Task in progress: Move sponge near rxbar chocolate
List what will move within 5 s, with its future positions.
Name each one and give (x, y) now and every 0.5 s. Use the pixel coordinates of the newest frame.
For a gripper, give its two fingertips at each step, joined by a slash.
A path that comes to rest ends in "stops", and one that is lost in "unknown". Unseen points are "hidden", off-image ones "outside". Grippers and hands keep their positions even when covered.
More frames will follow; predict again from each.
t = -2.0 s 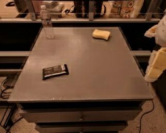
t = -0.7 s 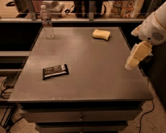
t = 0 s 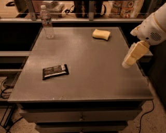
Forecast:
robot gripper: (125, 65)/(132, 33) (112, 52)/(123, 27) (102, 42)/(115, 22) (102, 42)/(117, 21) (99, 48)/(115, 27) (98, 46)/(115, 28) (97, 45)/(114, 29) (96, 43)/(112, 30) (95, 40)/(110, 31) (95, 37)/(106, 30) (95, 35)/(104, 29)

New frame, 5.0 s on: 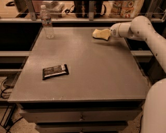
yellow sponge: (101, 35) (101, 35) (100, 34) (99, 33) (95, 30) (90, 32) (87, 35) (84, 44) (82, 53) (82, 57) (82, 60)
robot gripper: (95, 35)/(104, 29) (96, 37)/(102, 31) (96, 37)/(101, 31) (96, 36)/(99, 30) (93, 34)/(96, 28) (89, 36)/(93, 29) (86, 40)/(90, 31) (85, 49)/(88, 39) (85, 59)/(87, 47) (84, 64)/(87, 48) (84, 70)/(88, 49)

